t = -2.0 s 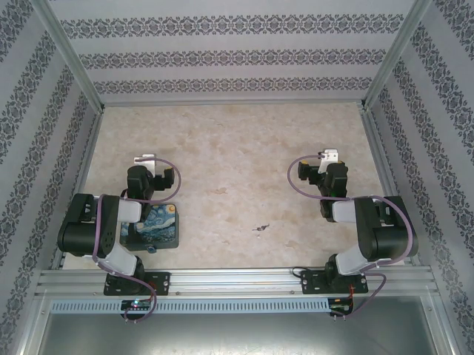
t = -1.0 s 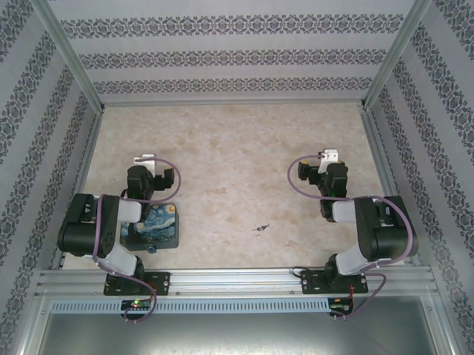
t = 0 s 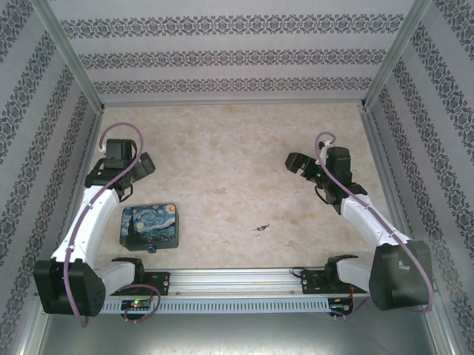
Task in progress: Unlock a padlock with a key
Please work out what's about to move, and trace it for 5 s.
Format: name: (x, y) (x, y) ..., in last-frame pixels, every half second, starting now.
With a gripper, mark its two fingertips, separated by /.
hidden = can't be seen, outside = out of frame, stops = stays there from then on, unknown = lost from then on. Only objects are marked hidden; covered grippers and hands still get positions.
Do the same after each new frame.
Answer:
Starry Night tin box: (150, 226) (150, 226) (156, 229) (163, 232) (165, 232) (164, 230) (178, 217) (202, 198) (225, 184) (238, 186) (240, 186)
small blue padlock: (151, 249) (151, 249) (153, 251) (155, 253) (156, 253) (156, 250) (172, 237) (201, 217) (225, 203) (239, 205) (238, 204)
robot's left gripper: (119, 175)/(144, 162) (117, 211)/(141, 195) (138, 212)/(159, 196) (140, 213)/(161, 197) (140, 213)/(161, 197) (141, 210)/(161, 195) (146, 206)/(166, 191) (177, 195)/(199, 184) (202, 173)/(225, 165) (215, 177)/(238, 170) (219, 172)/(242, 165)
robot's right gripper: (289, 157)/(308, 165) (261, 172)/(280, 177) (241, 183)/(260, 186) (207, 222)/(224, 221) (188, 238)/(201, 237) (183, 236)/(191, 236) (190, 204)/(197, 206) (214, 173)/(221, 177) (238, 168)/(247, 175) (249, 165)/(262, 177) (252, 168)/(264, 180)

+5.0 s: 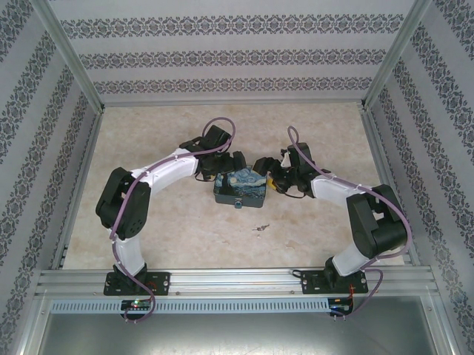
robot's left gripper: (219, 172)/(242, 165) (217, 176)/(239, 169) (213, 169)/(235, 160) (196, 170)/(217, 160) (199, 181)/(219, 171) (200, 184)/(219, 173) (201, 184)/(221, 173) (204, 179)/(222, 167) stops
robot's right gripper: (252, 168)/(264, 180) (249, 164)/(262, 178) (271, 156)/(285, 171) (250, 195)/(263, 200) (244, 211)/(257, 212) (253, 212)/(268, 211) (258, 215)/(272, 222) (257, 219)/(267, 228) (256, 223)/(265, 232) (259, 227)/(266, 233) (262, 229)/(262, 230)

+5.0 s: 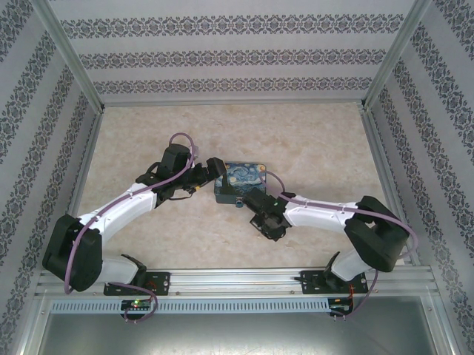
small keys on a ring: hidden hidden (260, 177) (248, 173) stops
robot's left gripper: (207, 179)/(225, 168) (207, 178)/(225, 167) (222, 171)/(236, 158) (233, 163)/(243, 152) (242, 165)/(250, 158) (246, 168)/(251, 163) (250, 165)/(250, 165) (248, 166)/(251, 164) (248, 168)/(253, 162) (252, 165)/(255, 161) (254, 163)/(254, 163)
robot's right gripper: (262, 229)/(262, 230) (265, 204)/(265, 205) (256, 173)/(257, 173) (248, 170)/(248, 170) stops

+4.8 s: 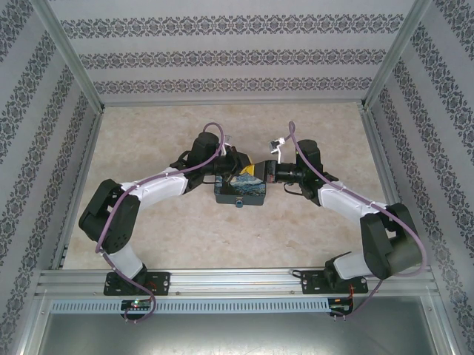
small keys on a ring: (245, 173) (249, 170) (247, 152) (247, 146) (246, 146) (244, 147) (243, 148) (243, 147) (244, 148) (247, 150) (245, 152)
robot's left gripper: (254, 163)/(254, 163) (252, 162)/(252, 162) (251, 142)/(251, 141) (250, 133)/(250, 133) (249, 133)/(249, 133) (248, 133)/(248, 133) (248, 133)/(248, 133) (247, 133)/(248, 133) (246, 138)/(249, 132) (238, 135)/(244, 127) (244, 140)/(250, 136)
robot's right gripper: (247, 169)/(248, 169) (258, 163)/(265, 165) (256, 156)/(262, 160) (254, 145)/(258, 147) (246, 142)/(249, 144) (245, 142)/(246, 143) (244, 146)/(246, 148) (244, 145)/(244, 145) (245, 146)/(245, 146) (248, 148)/(248, 148) (246, 152)/(246, 152)

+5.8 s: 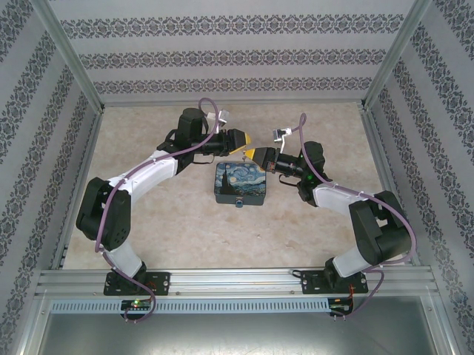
small keys on a ring: (244, 155) (244, 155) (242, 154) (239, 149) (235, 143) (232, 139) (230, 137) (230, 137) (228, 136) (226, 137) (232, 142)
robot's left gripper: (245, 143)/(250, 140) (248, 144)/(252, 142) (250, 144)/(250, 144) (244, 140)/(244, 140) (233, 129)/(233, 129) (230, 123)/(230, 123) (229, 122)/(229, 122) (229, 122)/(229, 122) (229, 122)/(229, 122) (226, 123)/(226, 123) (220, 126)/(226, 117)
robot's right gripper: (246, 153)/(246, 153) (245, 152)/(245, 152) (244, 153)/(244, 153) (261, 137)/(264, 145) (247, 127)/(248, 133) (238, 128)/(238, 132) (233, 129)/(233, 132) (231, 131)/(230, 132) (228, 131)/(228, 132) (228, 131)/(228, 131) (232, 133)/(232, 133)

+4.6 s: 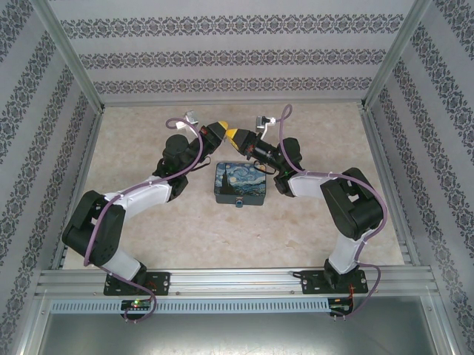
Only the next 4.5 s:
Starry Night tin box: (241, 183) (241, 183) (241, 183) (241, 183) (241, 183) (242, 181) (244, 179) (246, 177) stops
small keys on a ring: (226, 138) (234, 144) (242, 150) (253, 154) (255, 163) (252, 167) (250, 169) stops
robot's left gripper: (226, 123)/(226, 123) (217, 125)/(224, 116) (211, 144)/(226, 137) (213, 195)/(232, 195) (223, 205)/(240, 208) (228, 203)/(244, 206) (235, 200)/(250, 204) (240, 197)/(253, 203) (246, 196)/(258, 203) (249, 195)/(261, 199)
robot's right gripper: (228, 131)/(228, 131) (234, 135)/(234, 135) (243, 143)/(243, 144) (256, 152)/(256, 152) (258, 158)/(258, 158) (252, 164)/(252, 164) (252, 166)/(252, 166) stops

